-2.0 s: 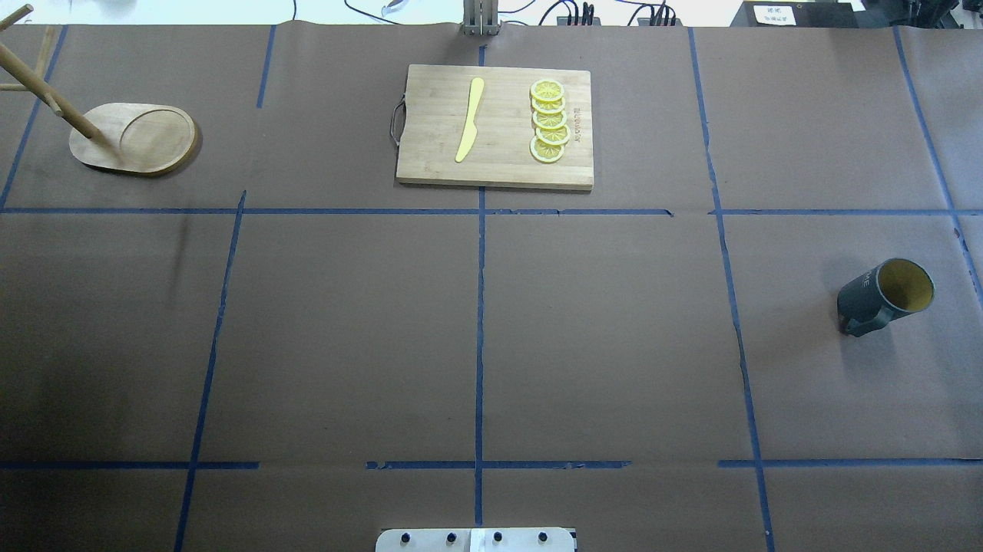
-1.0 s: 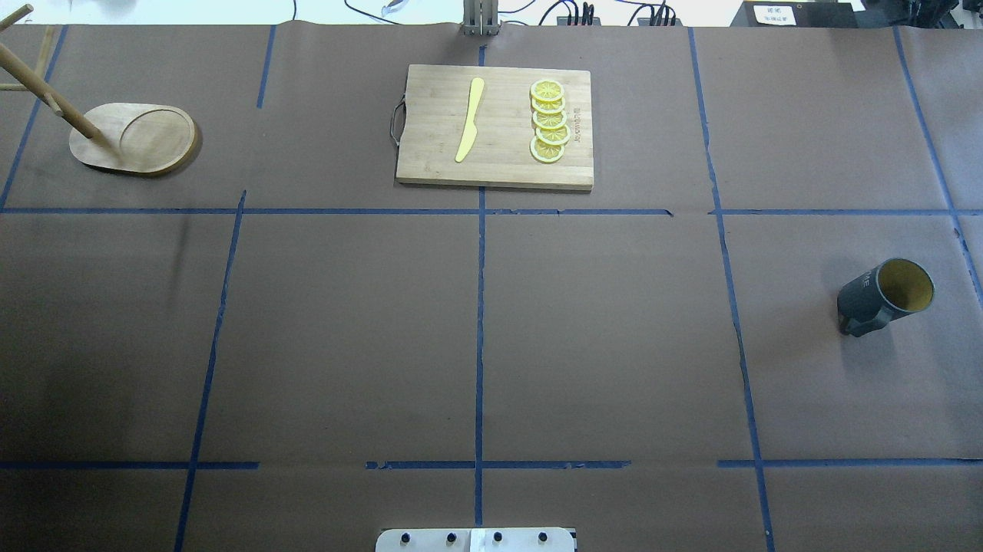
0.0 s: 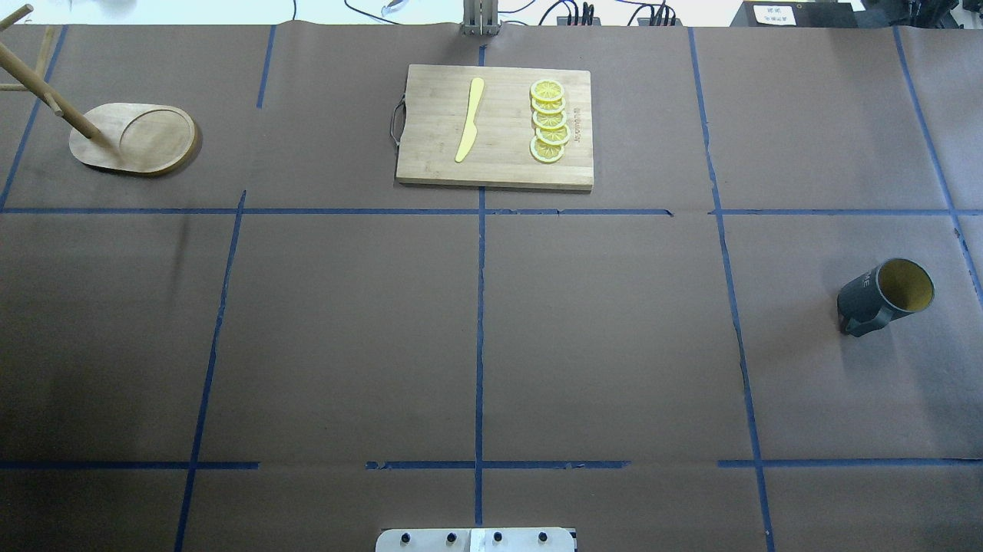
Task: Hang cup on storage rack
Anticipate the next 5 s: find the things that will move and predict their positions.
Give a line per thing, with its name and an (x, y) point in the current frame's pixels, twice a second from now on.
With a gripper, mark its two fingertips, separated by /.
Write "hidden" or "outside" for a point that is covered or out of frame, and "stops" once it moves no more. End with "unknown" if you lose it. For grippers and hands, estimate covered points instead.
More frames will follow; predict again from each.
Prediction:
dark teal mug: (885, 296) (885, 296) (885, 296) (885, 296) (885, 296) (880, 283) (831, 246) (685, 229) (532, 238) (465, 243) (460, 252)
robot's right gripper: outside (972, 248)/outside (917, 281)/(977, 283) (900, 281)/(959, 282) (900, 286)/(935, 287) (907, 281)/(909, 281) (891, 241)/(894, 242) (721, 229)/(724, 230) (556, 238)/(559, 239) (490, 241)/(493, 242) (489, 250)/(492, 251)

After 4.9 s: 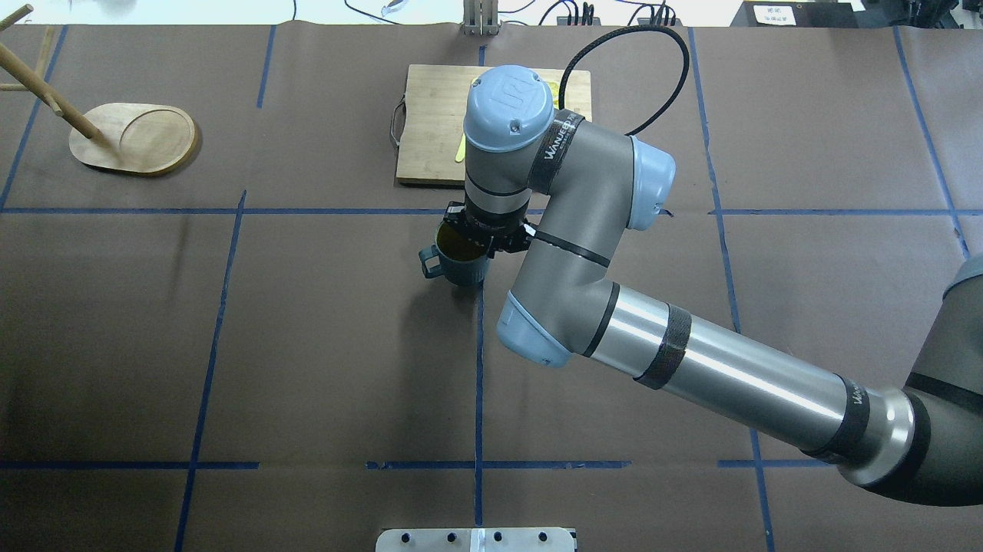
robot's left gripper: outside outside outside outside outside (109, 180)/(136, 221) (283, 201)/(310, 242) (359, 234)/(388, 278) (376, 242)/(402, 285) (388, 250)/(414, 293) (410, 253)/(436, 295)
robot's right gripper: (488, 250)/(491, 250) (490, 252)/(496, 254) (464, 217)/(511, 232) (508, 170)/(571, 195) (624, 149)/(689, 170) (770, 144)/(837, 149) (881, 162)/(943, 155) outside outside outside outside

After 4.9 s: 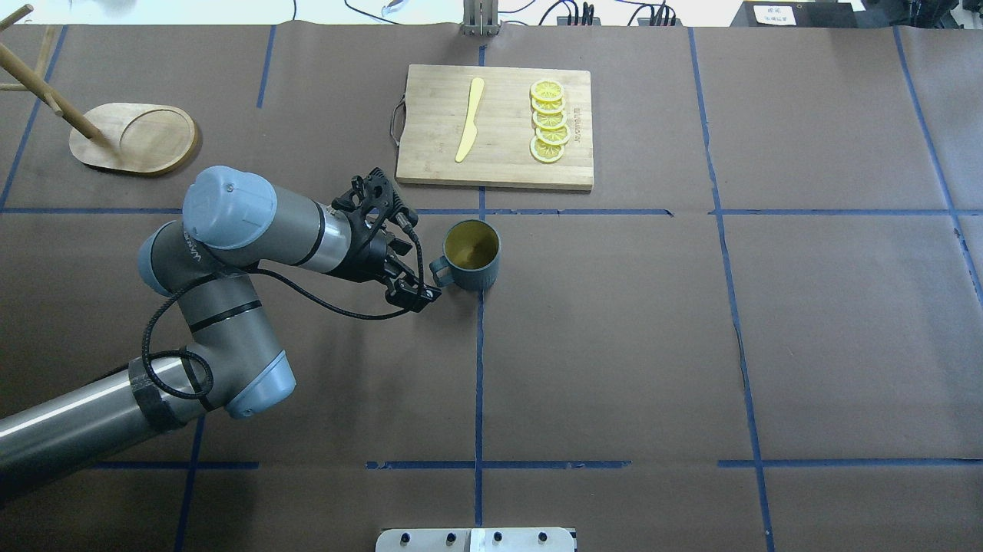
dark teal mug: (468, 256) (468, 256) (468, 256) (468, 253) (460, 235) (433, 183) (379, 121) (294, 53) (225, 6) (178, 2) hidden
robot's left gripper: (408, 253)/(434, 296) (414, 252)/(440, 293) (418, 255)/(442, 292) (427, 263)/(449, 295) (438, 275)/(444, 284) (428, 234)/(436, 242) (362, 164)/(371, 166) (284, 80)/(292, 73) (233, 37)/(237, 25) (170, 12)/outside outside

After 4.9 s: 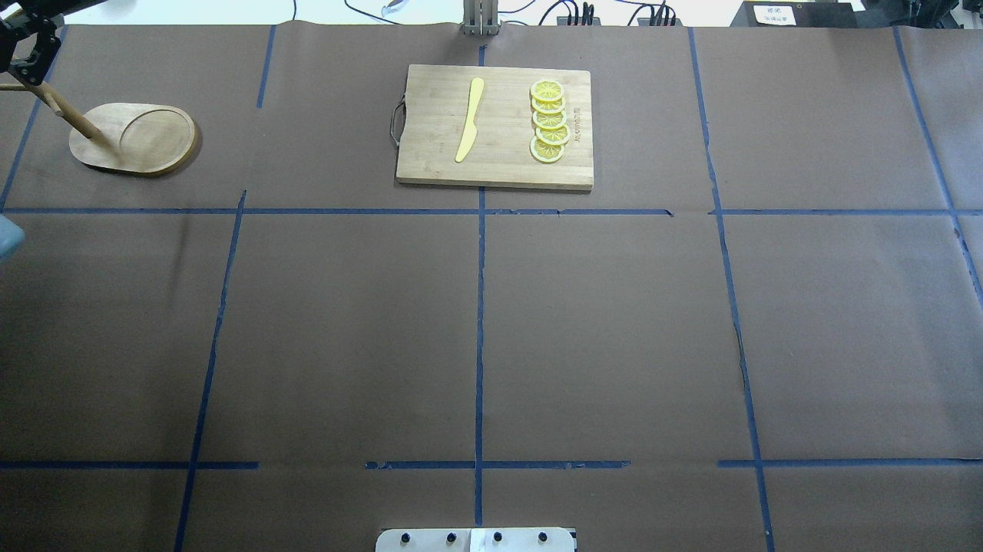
dark teal mug: hidden hidden hidden hidden (51, 4) (30, 20) (28, 24) (28, 27) stops
robot's left gripper: outside outside outside outside (53, 5)/outside (30, 30)/(15, 15) (30, 45)/(16, 31) (37, 55)/(11, 29) (46, 72)/outside (9, 71)/outside outside

